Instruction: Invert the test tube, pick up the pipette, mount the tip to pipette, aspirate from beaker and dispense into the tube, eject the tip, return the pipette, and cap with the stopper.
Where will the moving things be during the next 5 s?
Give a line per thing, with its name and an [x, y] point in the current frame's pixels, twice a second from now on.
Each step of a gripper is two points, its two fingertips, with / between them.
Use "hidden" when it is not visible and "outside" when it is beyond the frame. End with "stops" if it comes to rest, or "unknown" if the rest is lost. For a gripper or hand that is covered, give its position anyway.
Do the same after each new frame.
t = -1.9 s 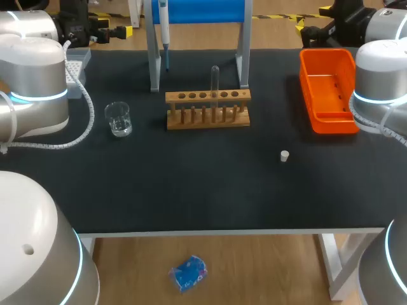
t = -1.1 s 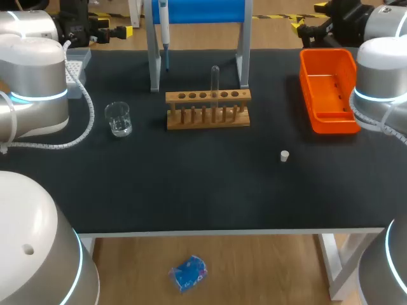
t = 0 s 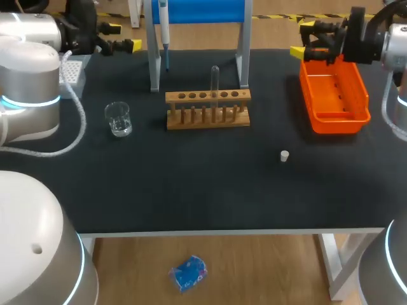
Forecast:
robot's left gripper: [122, 29]/[140, 41] [127, 48]/[135, 66] [131, 48]/[134, 67] [140, 53]/[145, 74] stops
robot's right gripper: [289, 49]/[296, 29] [286, 68]/[290, 46] [284, 73]/[287, 51] [265, 93]/[266, 69] [264, 91]/[264, 68] [242, 89]/[241, 68] [223, 88]/[221, 67] [213, 90]/[210, 71] [208, 87]/[206, 80] [208, 86]/[207, 81] [207, 83]/[206, 79]

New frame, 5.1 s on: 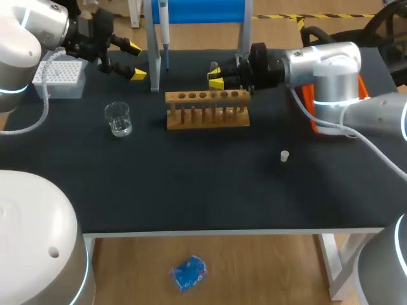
clear glass test tube: [214, 87] [214, 84] [214, 80] [215, 76] [218, 74] [223, 74] [228, 74] [230, 74] stops
robot's left gripper: [141, 53]/[145, 74] [141, 53]/[145, 74] [141, 53]/[145, 74] [141, 53]/[145, 74] [141, 53]/[145, 74] [141, 53]/[145, 74] [150, 50]/[151, 80] [159, 51]/[159, 85] [160, 59]/[157, 95] [166, 61]/[162, 95] [171, 69]/[168, 96]
robot's right gripper: [207, 82]/[206, 78] [208, 79]/[206, 74] [208, 75]/[207, 70] [209, 68]/[207, 63] [212, 60]/[211, 55] [220, 59]/[219, 54] [223, 60]/[221, 58] [225, 53]/[223, 53] [226, 49]/[224, 52] [222, 47]/[221, 54] [223, 46]/[221, 52]

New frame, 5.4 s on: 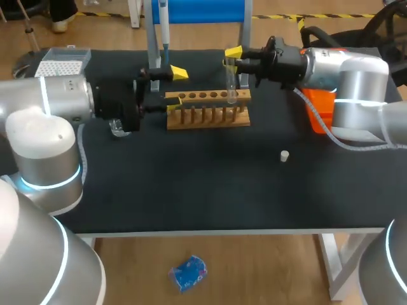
clear glass test tube: [230, 78] [227, 77] [223, 76] [216, 75] [213, 76] [212, 76] [211, 76] [210, 75] [205, 71] [199, 71] [199, 71]
robot's left gripper: [186, 77]/[180, 101] [208, 76]/[204, 101] [216, 77]/[211, 102] [224, 81]/[219, 106] [225, 81]/[221, 104] [226, 88]/[223, 100] [224, 89]/[223, 98] [224, 91]/[223, 96] [218, 83]/[217, 90] [208, 78]/[209, 85] [212, 71]/[212, 79]
robot's right gripper: [223, 54]/[221, 60] [216, 54]/[214, 60] [215, 55]/[213, 61] [206, 55]/[205, 61] [201, 57]/[201, 63] [199, 58]/[199, 64] [198, 58]/[198, 65] [198, 58]/[198, 64] [206, 46]/[207, 66] [224, 42]/[222, 53] [226, 55]/[225, 53]

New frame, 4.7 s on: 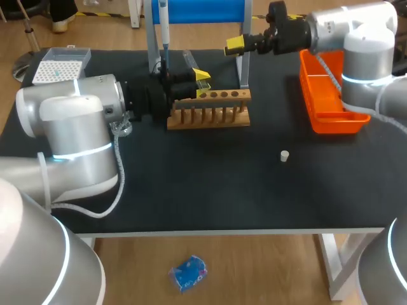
clear glass test tube: [196, 71] [200, 73] [203, 78] [212, 70] [216, 69] [215, 69] [213, 69] [213, 70] [214, 71] [214, 73] [214, 77]
robot's left gripper: [210, 78]/[210, 85] [213, 69]/[214, 77] [216, 66]/[217, 73] [221, 45]/[223, 52] [224, 45]/[226, 51] [223, 45]/[224, 51] [221, 45]/[222, 51] [220, 47]/[222, 52] [222, 48]/[223, 53] [221, 52]/[222, 57] [221, 57]/[222, 62]
robot's right gripper: [225, 45]/[222, 51] [232, 64]/[233, 56] [235, 75]/[237, 54] [251, 90]/[249, 67] [259, 98]/[254, 73] [252, 97]/[247, 74] stops

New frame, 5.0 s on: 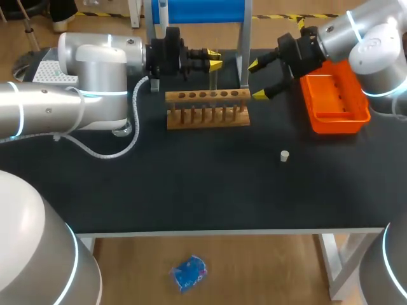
clear glass test tube: [214, 77] [214, 81] [214, 83] stops
robot's left gripper: [221, 57]/[222, 62] [221, 62]/[222, 67] [220, 66]/[221, 70] [215, 58]/[219, 72] [192, 56]/[200, 75] [169, 55]/[181, 75] [166, 56]/[178, 76] [166, 56]/[178, 76] [166, 56]/[179, 76] [132, 53]/[150, 69] [97, 65]/[121, 77]

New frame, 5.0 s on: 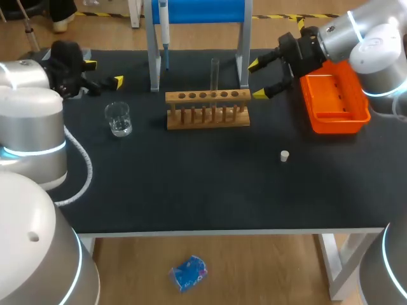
robot's left gripper: [97, 65]/[121, 77] [88, 68]/[112, 79] [71, 76]/[96, 86] [65, 78]/[90, 87] [55, 81]/[81, 88] [48, 82]/[75, 89] [40, 74]/[65, 82] [41, 72]/[65, 80] [38, 67]/[61, 77] [46, 66]/[58, 72] [49, 64]/[58, 69]
robot's right gripper: [252, 96]/[247, 73] [259, 105]/[253, 81] [262, 124]/[255, 100] [264, 137]/[254, 114] [265, 148]/[255, 123] stops

